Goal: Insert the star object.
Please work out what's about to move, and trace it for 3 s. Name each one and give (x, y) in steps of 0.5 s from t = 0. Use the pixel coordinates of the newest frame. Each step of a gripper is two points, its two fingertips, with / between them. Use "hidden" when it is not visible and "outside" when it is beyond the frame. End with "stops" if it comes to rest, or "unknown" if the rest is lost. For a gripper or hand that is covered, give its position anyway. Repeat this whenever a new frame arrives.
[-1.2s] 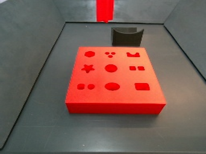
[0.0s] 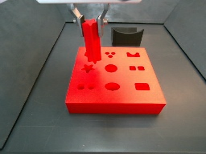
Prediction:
red star peg: (92, 41) (90, 45) (88, 48) (86, 51) (84, 54) (86, 59) (87, 67)
robot gripper: (82, 36)/(100, 37) (81, 40)/(98, 42) (79, 43)/(96, 46) (77, 46)/(93, 49) (76, 49)/(91, 52) (78, 53)/(93, 57) (79, 61)/(93, 65)

